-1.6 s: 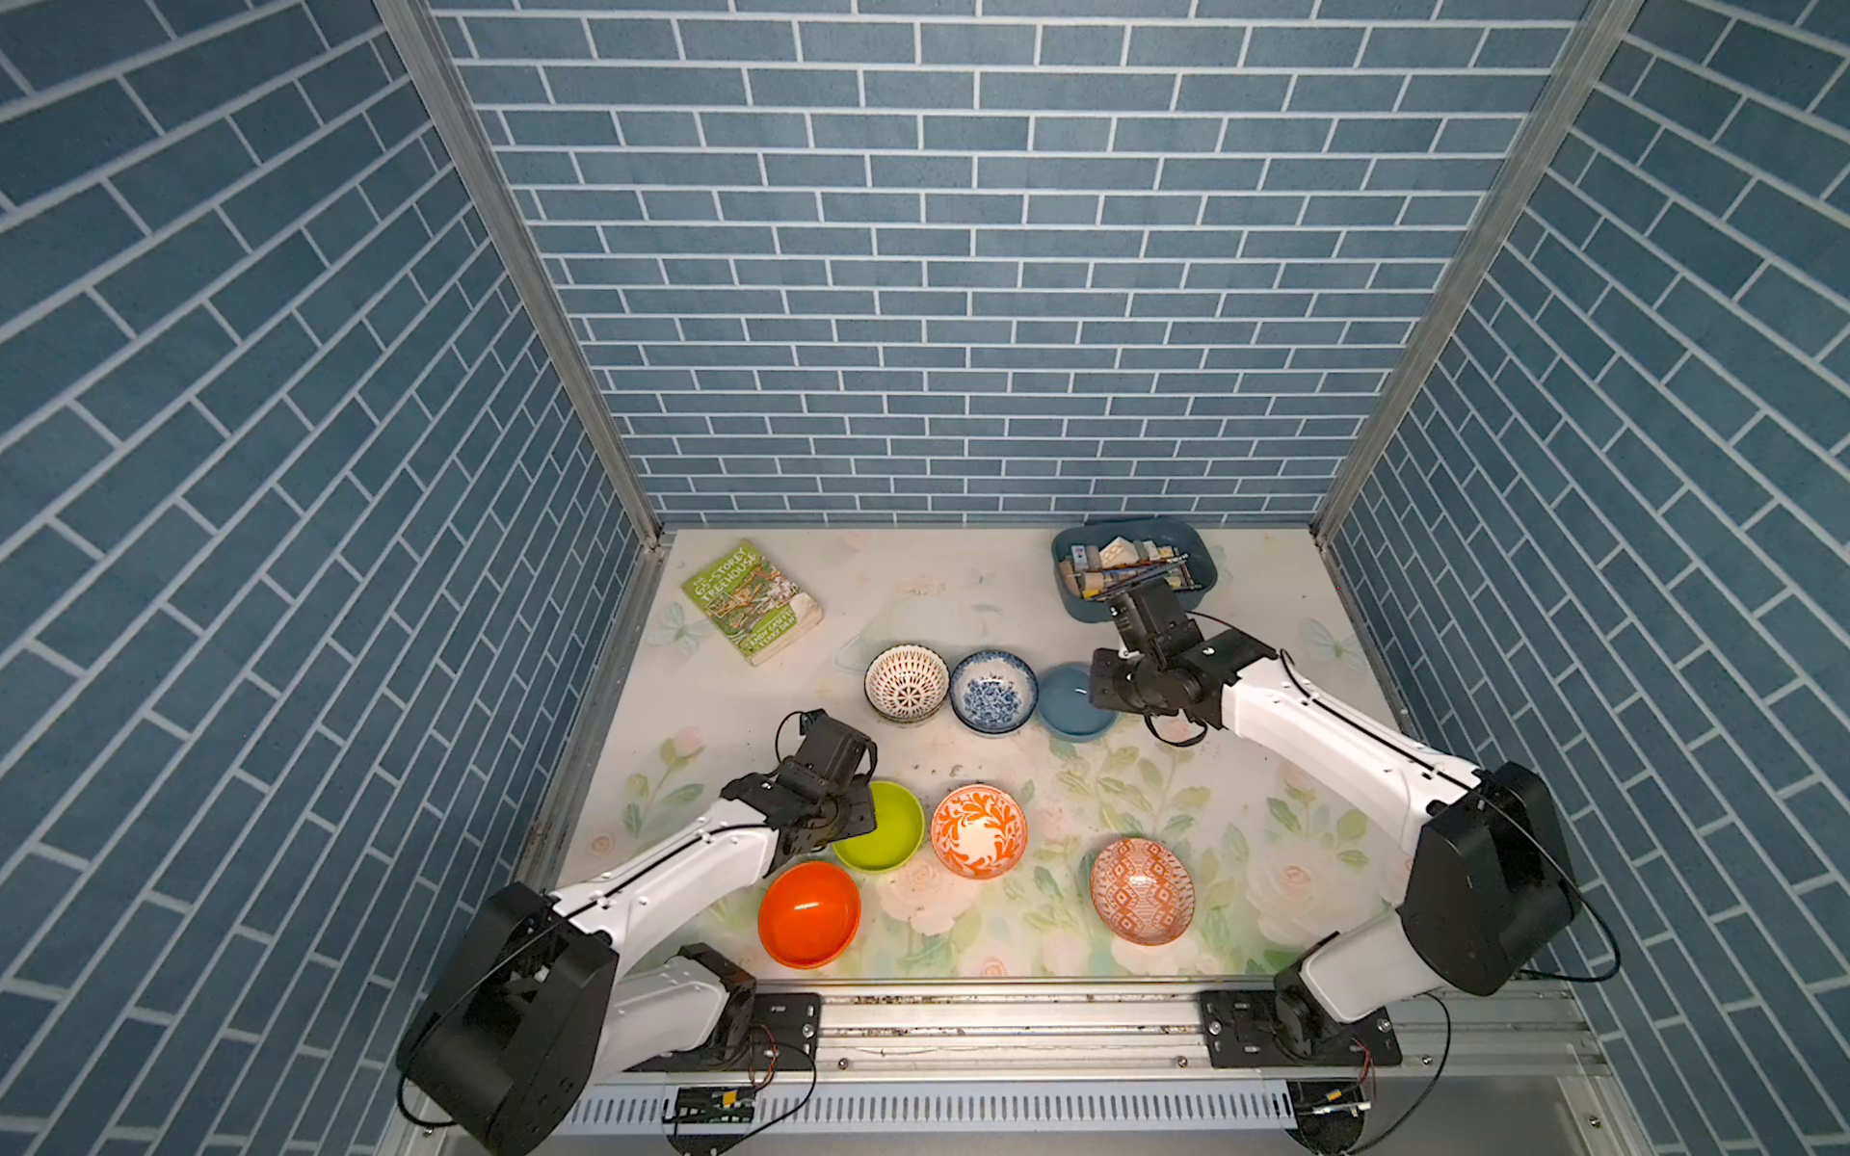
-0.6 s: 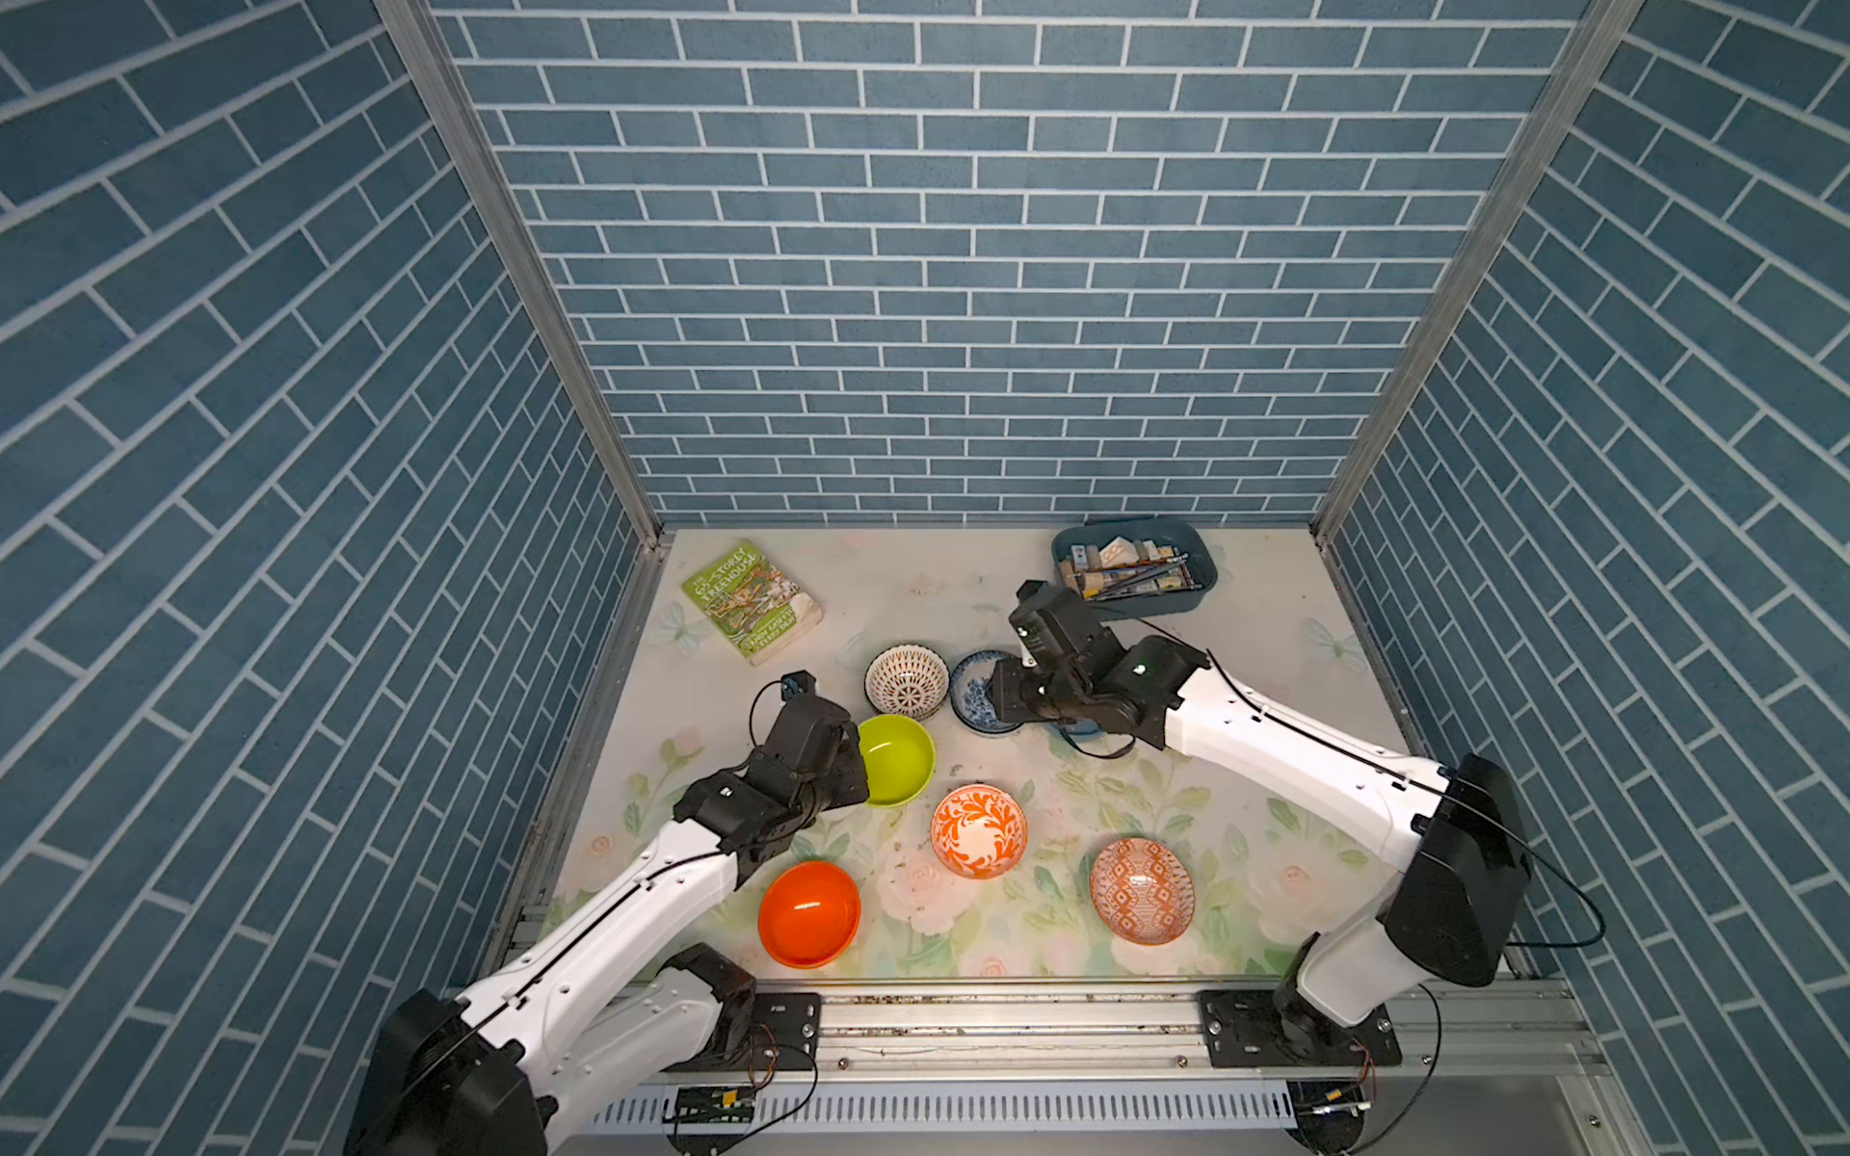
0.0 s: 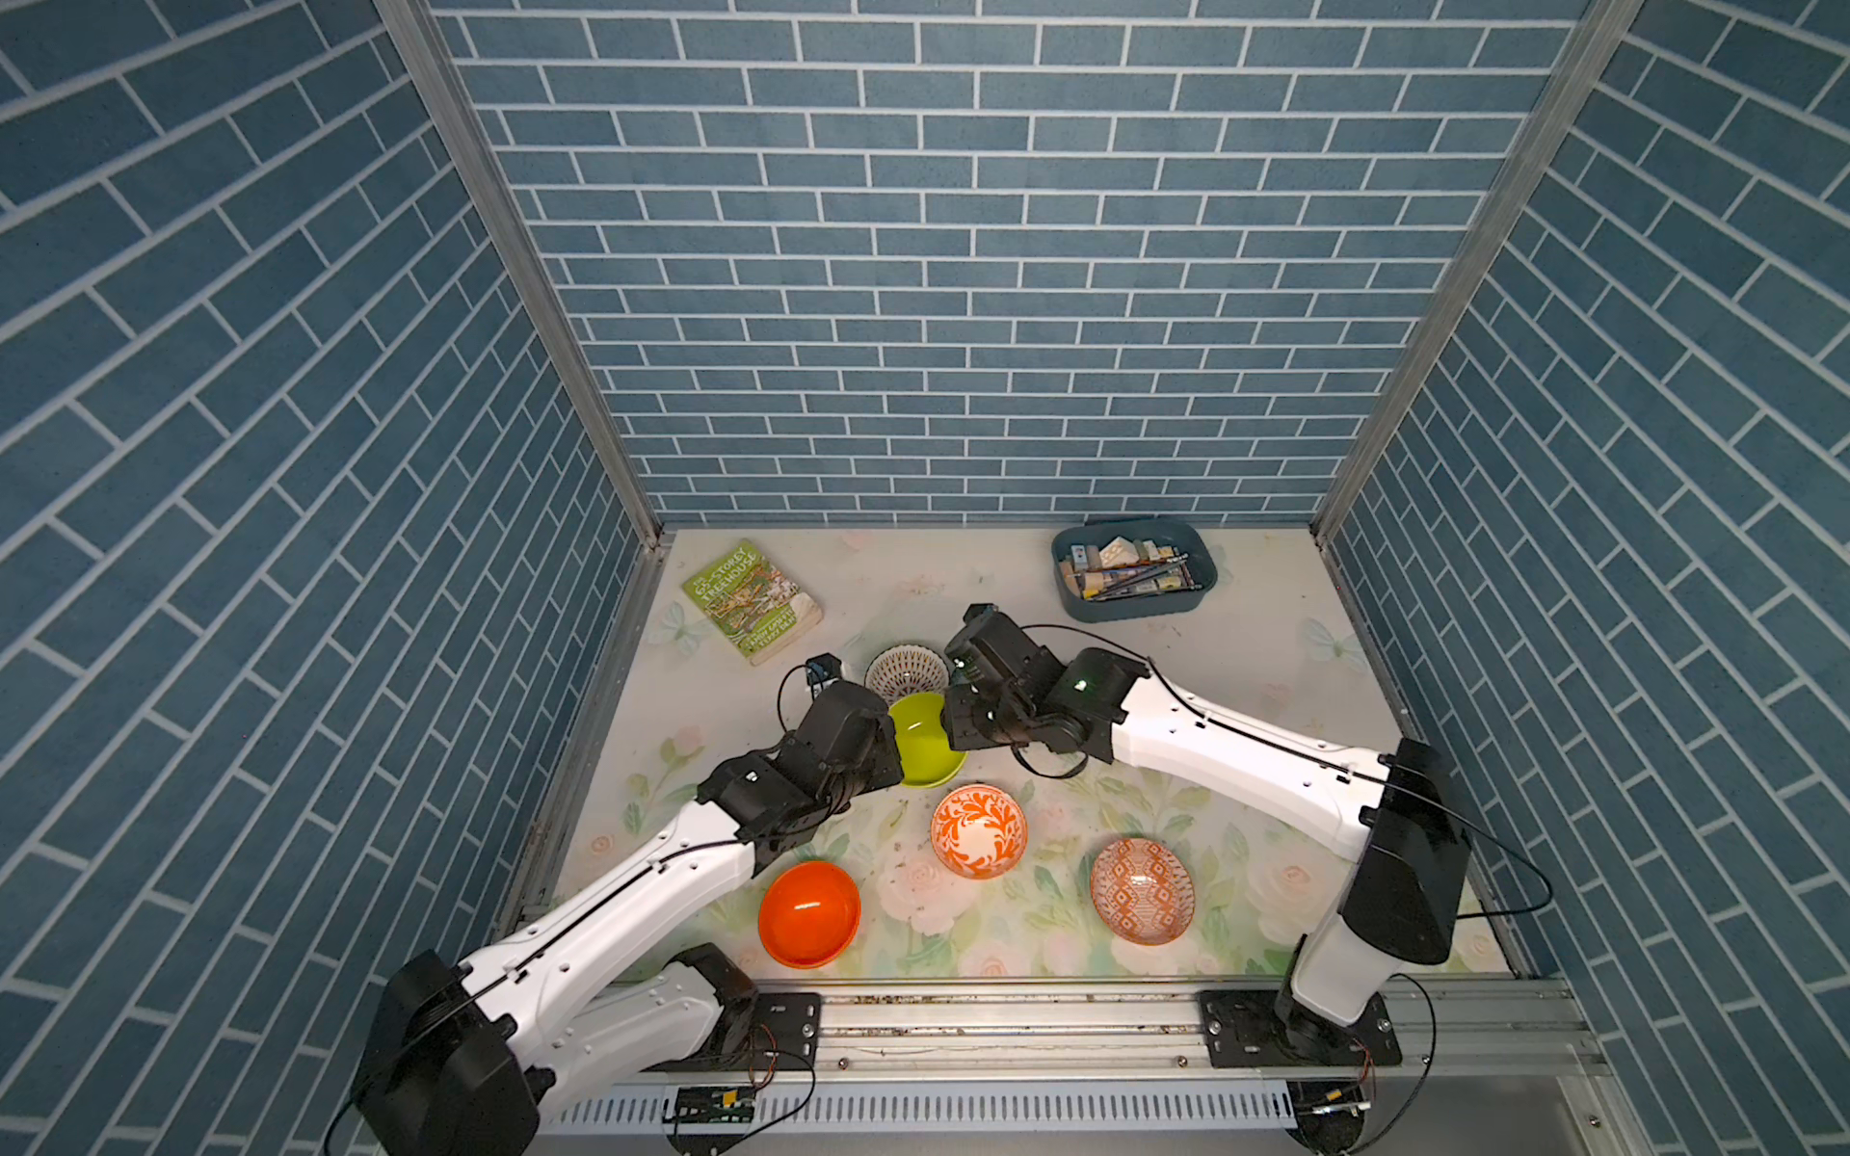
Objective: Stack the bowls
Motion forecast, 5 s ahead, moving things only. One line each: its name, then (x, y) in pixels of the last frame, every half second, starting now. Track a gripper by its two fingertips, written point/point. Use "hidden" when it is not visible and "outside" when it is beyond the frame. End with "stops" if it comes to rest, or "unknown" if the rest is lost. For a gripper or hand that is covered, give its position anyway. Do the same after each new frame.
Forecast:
lime green bowl: (919, 737) (934, 732) (955, 725) (986, 716) (1017, 708) (1088, 674) (1105, 670) (1097, 678) (1081, 684) stops
robot's left gripper: (879, 743)/(884, 742) (893, 737)/(898, 735) (895, 738)/(901, 736) (898, 739)/(906, 737) (878, 727)/(952, 701) (835, 750)/(909, 730) stops
robot's right gripper: (942, 717)/(974, 714) (962, 725)/(981, 723) (968, 724)/(987, 723) (984, 729)/(988, 729) (1057, 712)/(1061, 712) (1147, 674)/(1152, 675) (1145, 675)/(1149, 676) (1133, 687)/(1137, 688) (1111, 691)/(1115, 692) (1106, 689)/(1115, 691) (1094, 693)/(1116, 697)

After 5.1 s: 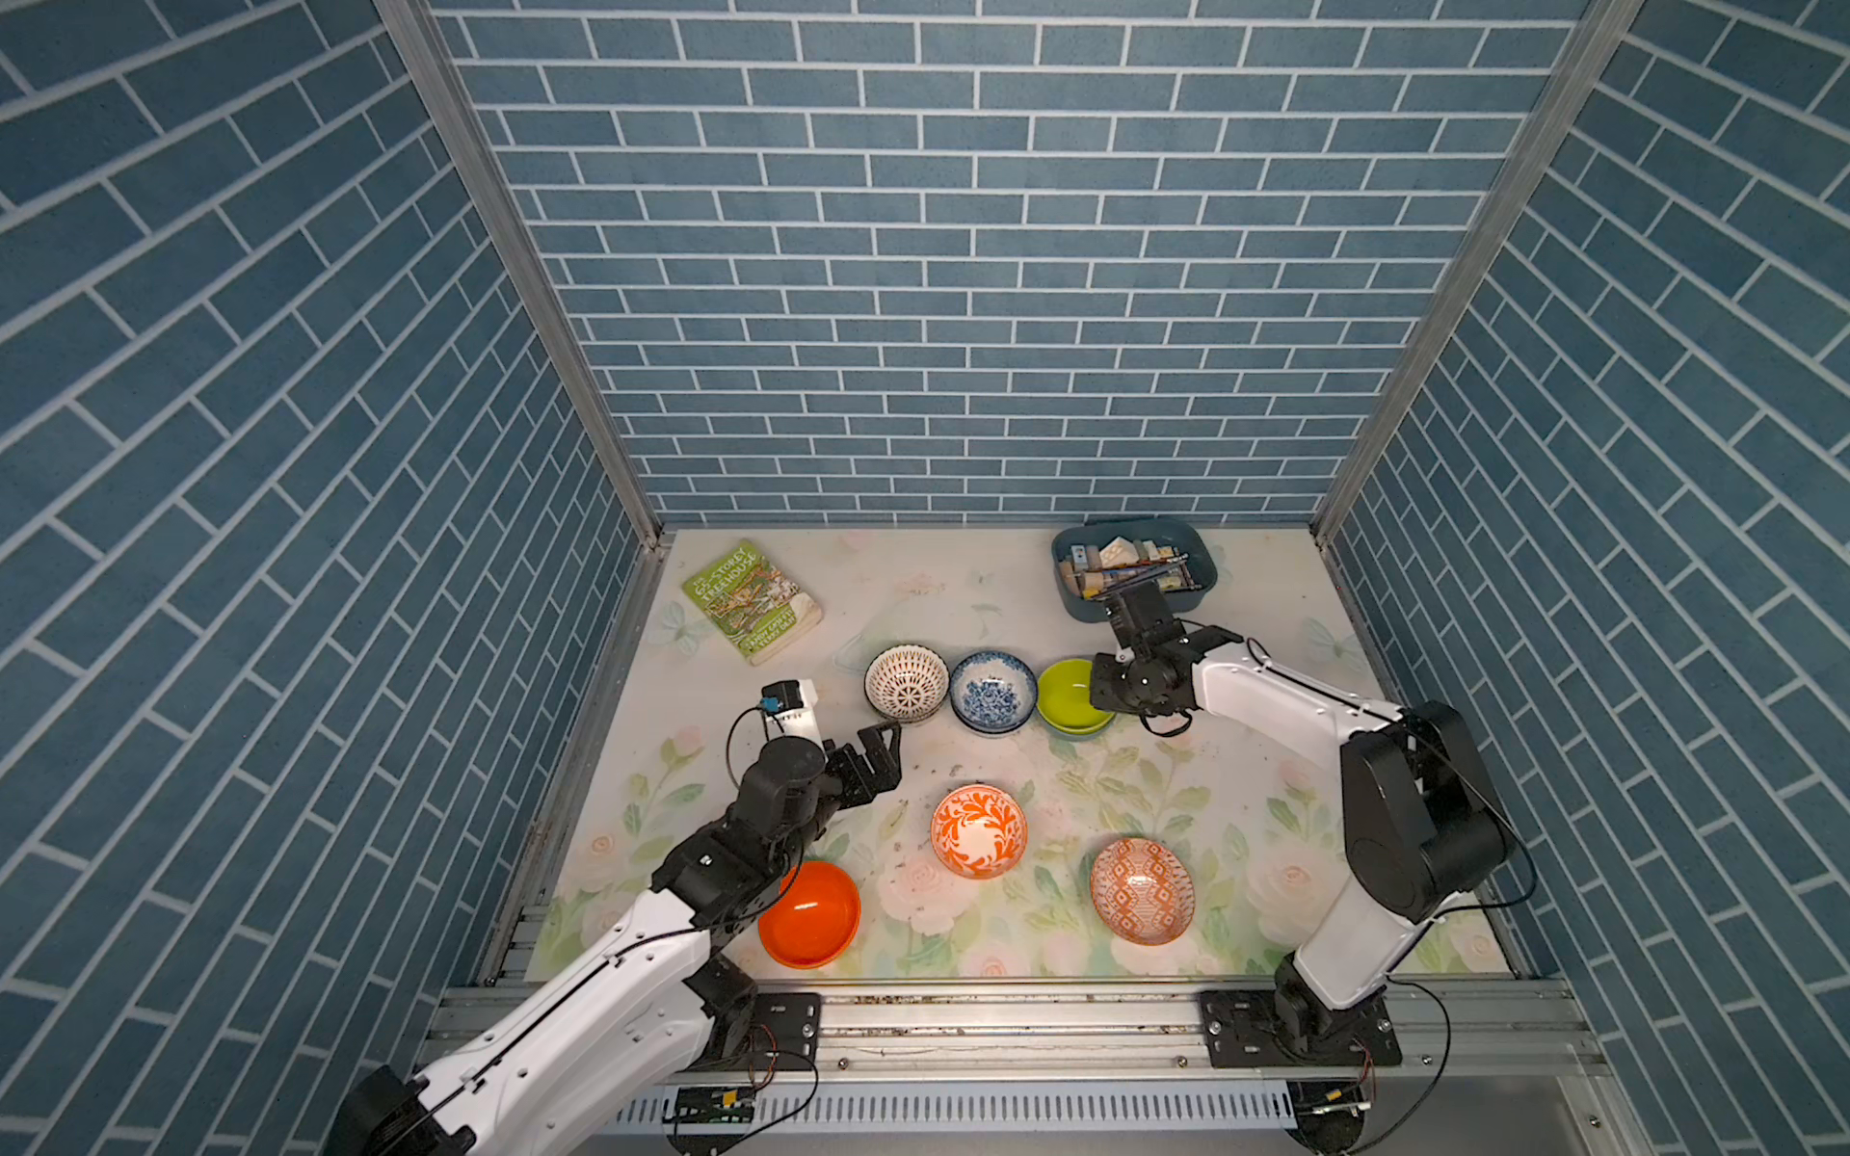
plain orange bowl: (809, 913) (809, 913) (809, 913) (809, 913) (809, 913) (826, 902) (896, 843) (1058, 692) (1111, 663) (1092, 672) (1086, 680)
robot's left gripper: (834, 743)/(897, 725) (803, 780)/(871, 749) (759, 841)/(829, 799) (698, 815)/(751, 755) (674, 836)/(719, 775) (682, 832)/(731, 772) (720, 804)/(773, 755) (794, 785)/(851, 750) (834, 793)/(884, 764) stops
robot's right gripper: (1094, 692)/(1117, 696) (1100, 684)/(1124, 689) (957, 800)/(981, 794) (828, 867)/(858, 853) (826, 890)/(855, 876) (851, 887)/(856, 884) (925, 823)/(930, 821) (1109, 687)/(1114, 688) (1149, 671)/(1154, 672) (1127, 680)/(1131, 681) (1118, 684)/(1123, 685)

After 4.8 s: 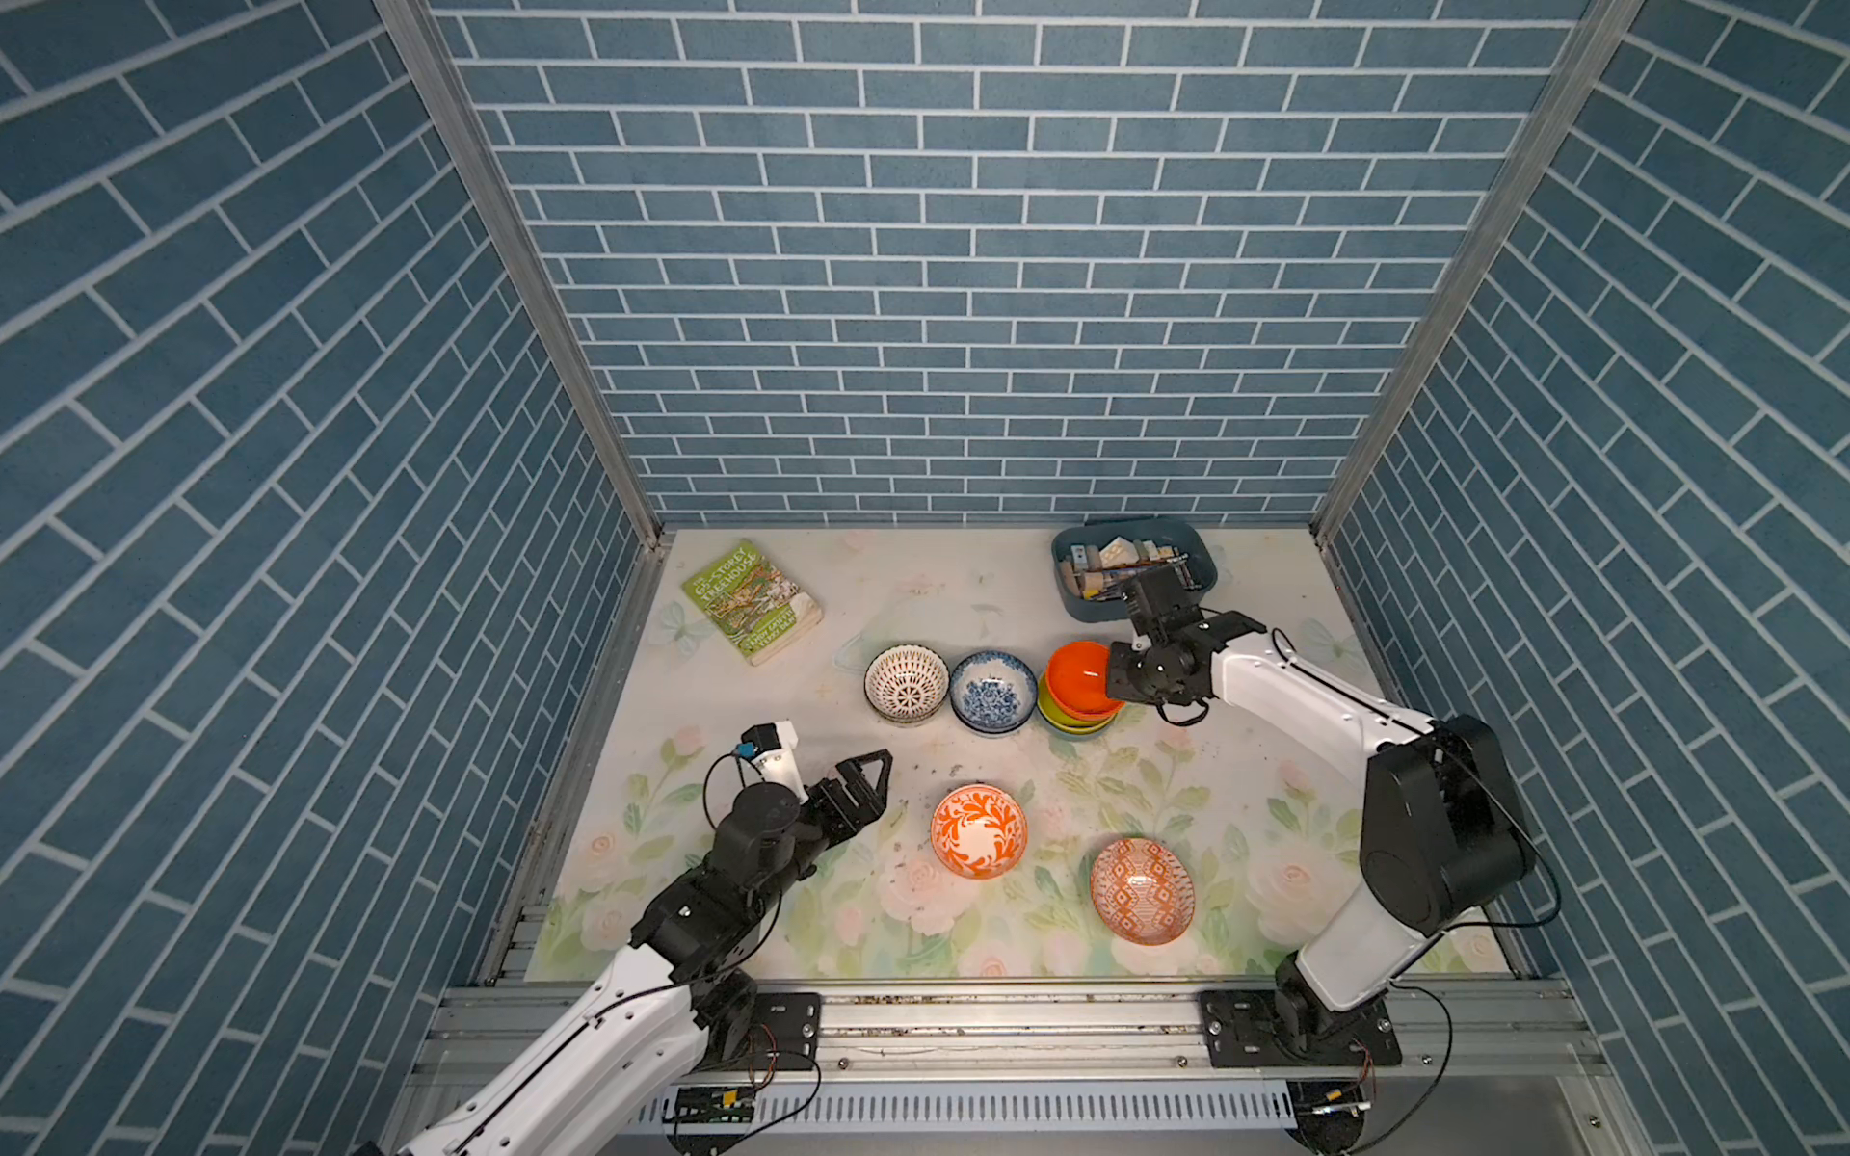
red geometric patterned bowl: (1142, 890) (1142, 890) (1142, 890) (1142, 890) (1142, 890) (1141, 883) (1140, 865) (1155, 808) (1172, 749) (1174, 728) (1174, 705)
robot's right gripper: (1121, 684)/(1126, 684) (1117, 687)/(1121, 688) (1104, 686)/(1123, 688) (1125, 690)/(1153, 695) (1166, 828)/(1197, 836) (1167, 878)/(1191, 883) (1174, 881)/(1179, 882) (1202, 816)/(1208, 818) (1230, 760)/(1235, 763) (1218, 739)/(1223, 741) (1209, 720)/(1213, 722)

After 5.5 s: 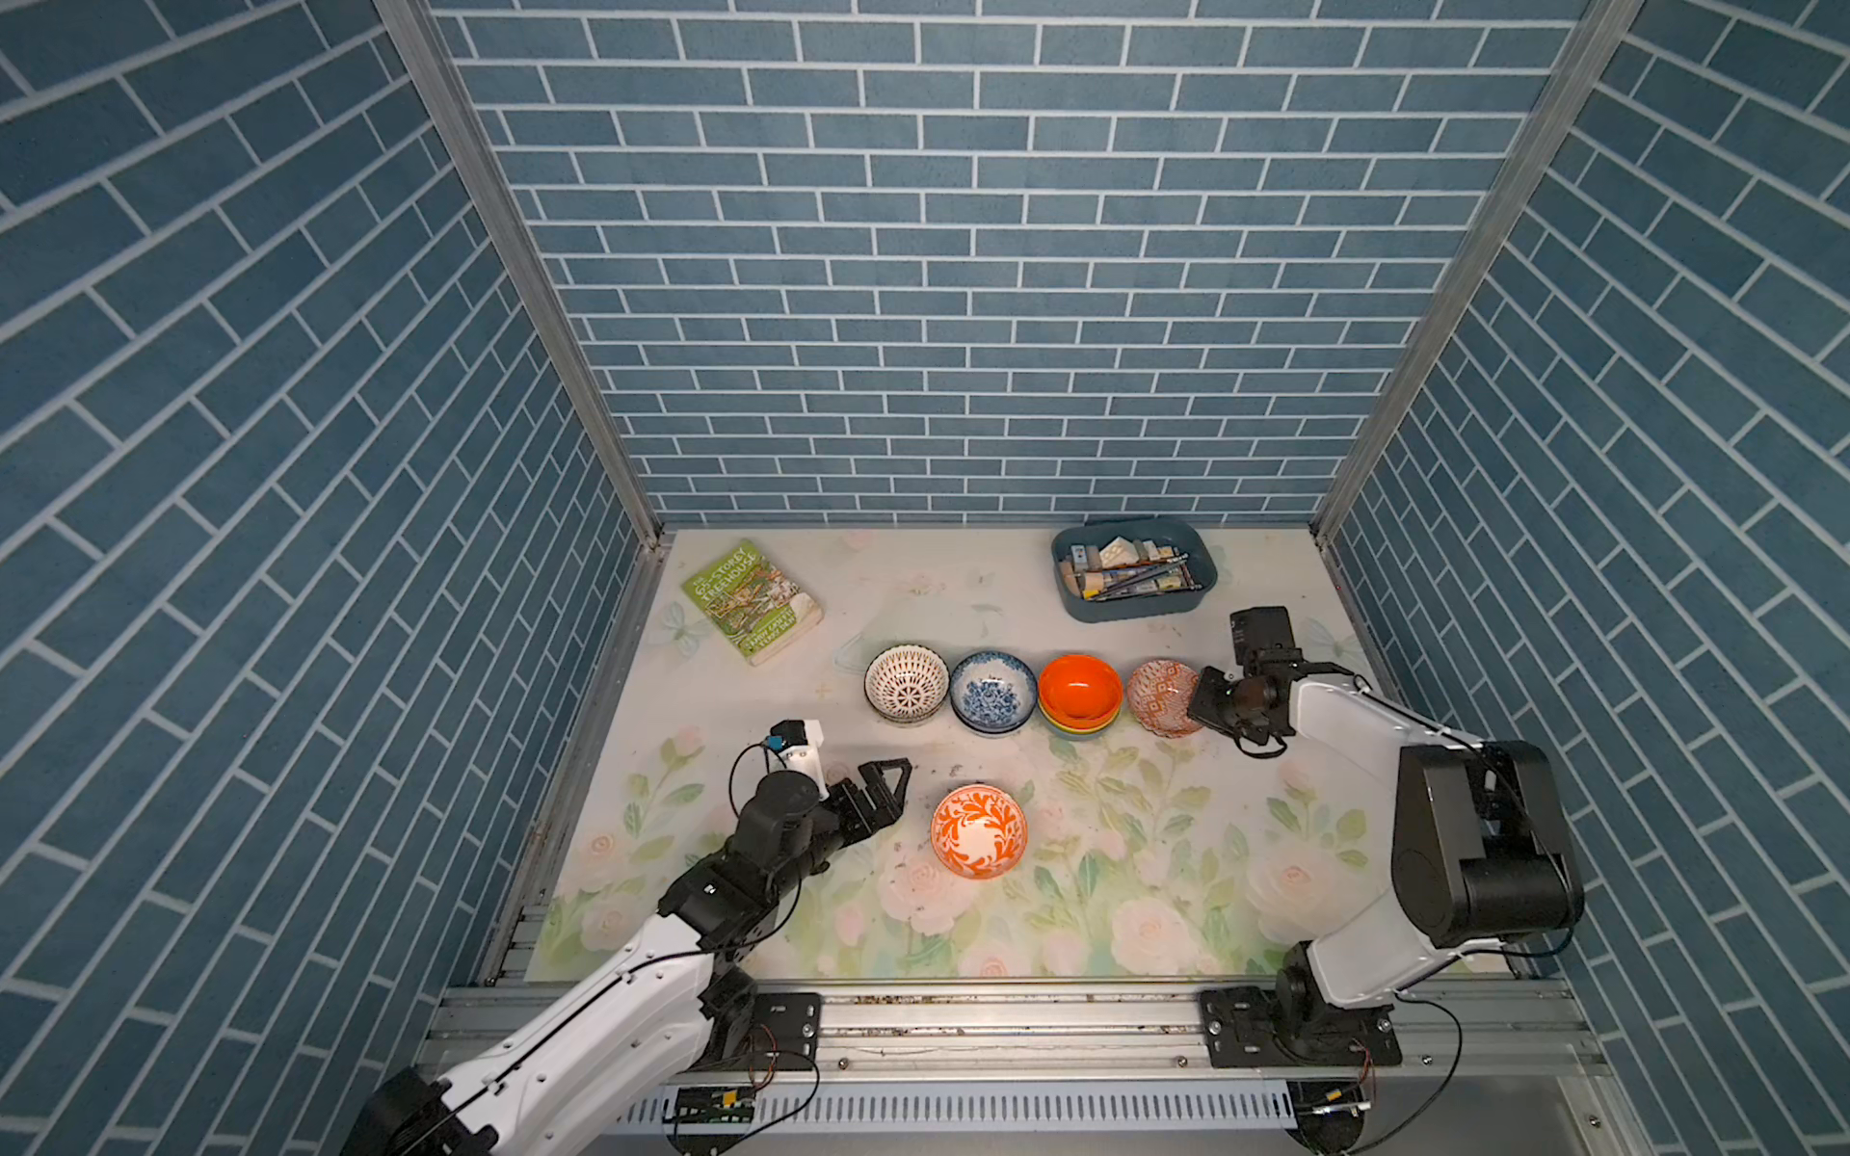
orange and white floral bowl: (977, 829) (977, 829) (977, 829) (977, 829) (976, 829) (973, 828) (983, 820) (1079, 769) (1173, 698) stops
robot's left gripper: (857, 788)/(908, 765) (857, 787)/(908, 764) (858, 787)/(909, 764) (868, 835)/(919, 819) (870, 847)/(920, 827) (872, 851)/(920, 829) (871, 849)/(920, 827) (873, 851)/(923, 830) (896, 845)/(949, 835) stops
robot's right gripper: (1201, 711)/(1205, 713) (1193, 712)/(1197, 714) (1182, 701)/(1215, 716) (1064, 745)/(1098, 748) (986, 809)/(1019, 806) (1002, 815)/(1016, 815) (1015, 821)/(1020, 821) (1127, 765)/(1132, 767) (1225, 707)/(1230, 710) (1223, 695)/(1227, 697) (1210, 699)/(1214, 702)

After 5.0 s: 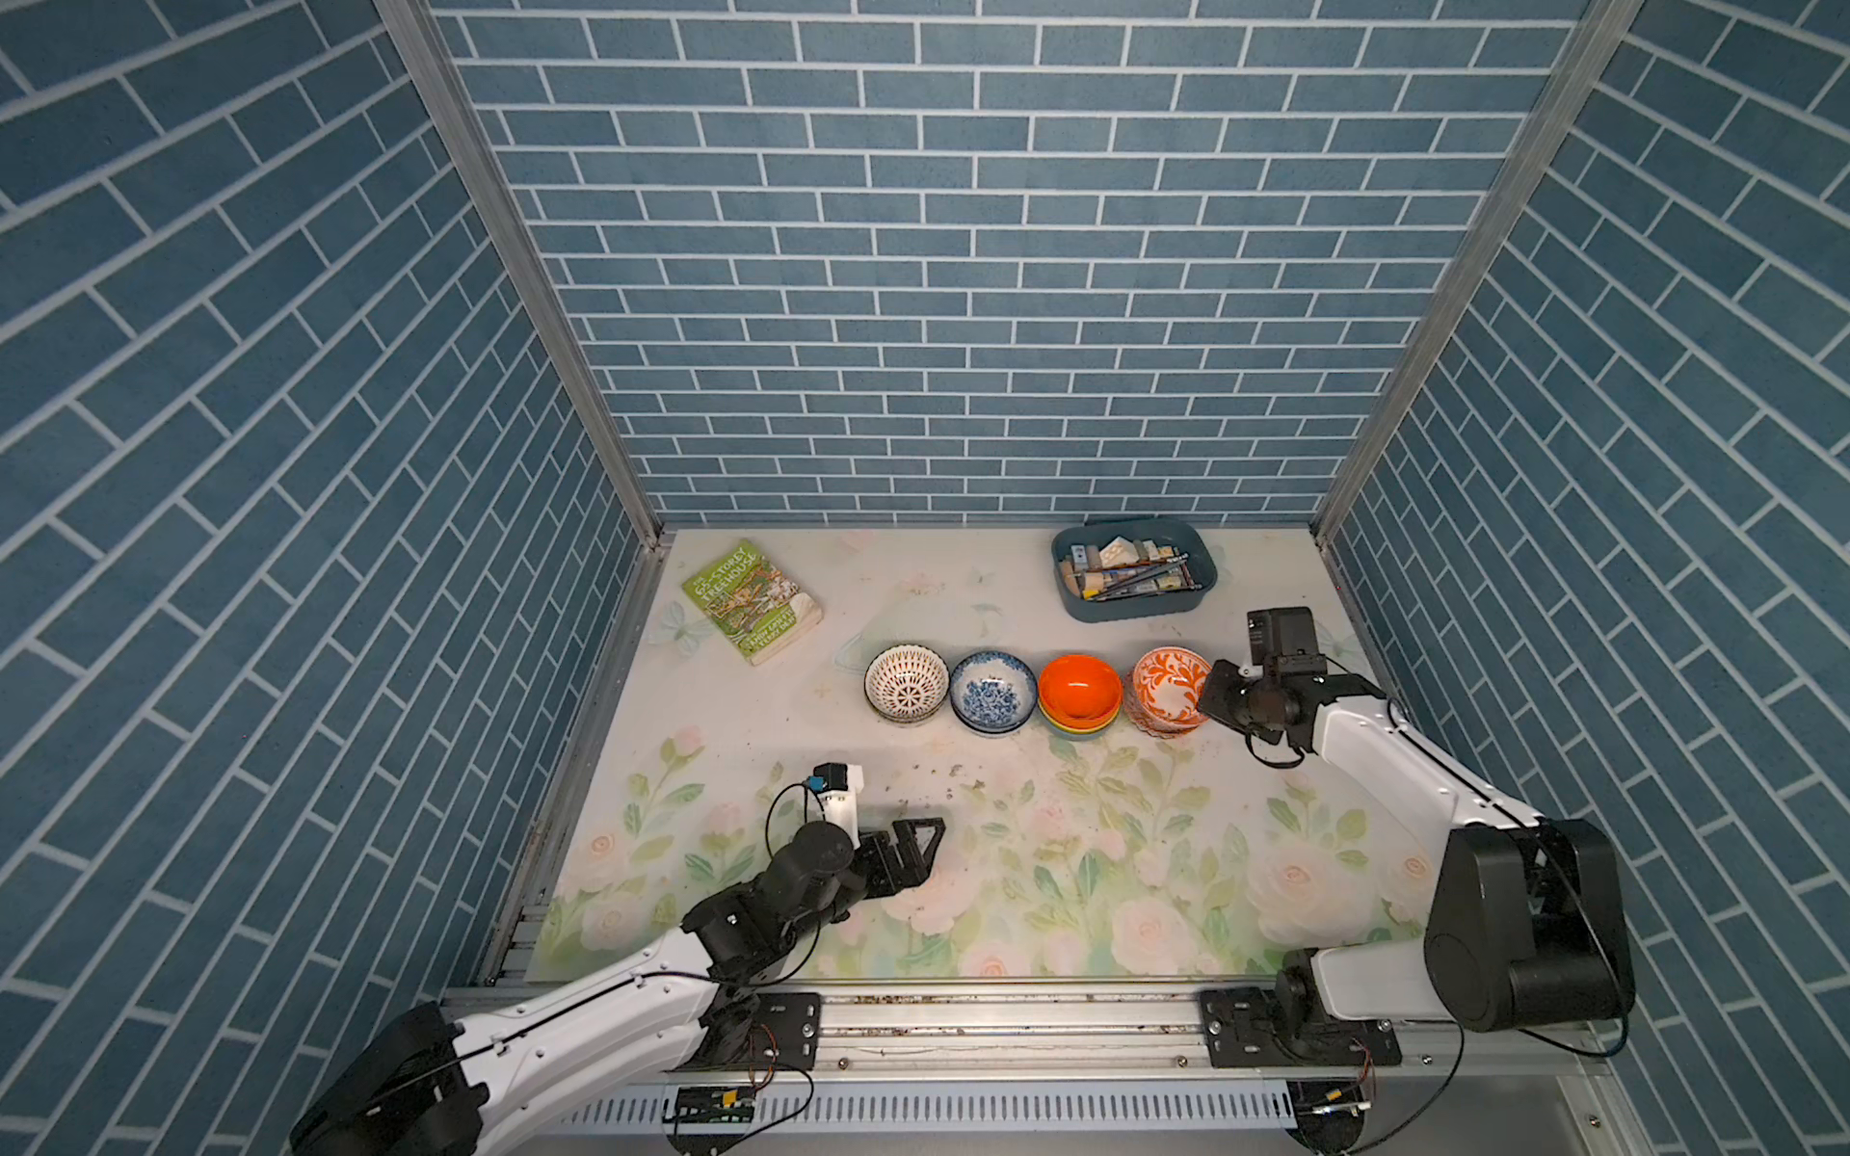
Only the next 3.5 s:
robot's left gripper: (889, 837)/(943, 826) (888, 838)/(943, 827) (889, 837)/(943, 827) (882, 830)/(938, 818) (791, 716)/(867, 695) (658, 732)/(731, 691) (668, 715)/(742, 685) (693, 695)/(768, 676)
robot's right gripper: (1210, 699)/(1214, 702) (1199, 705)/(1204, 707) (1191, 701)/(1205, 708) (1194, 680)/(1222, 693) (1223, 683)/(1292, 713) (1251, 694)/(1329, 718) (1246, 696)/(1326, 714) (1233, 690)/(1313, 700)

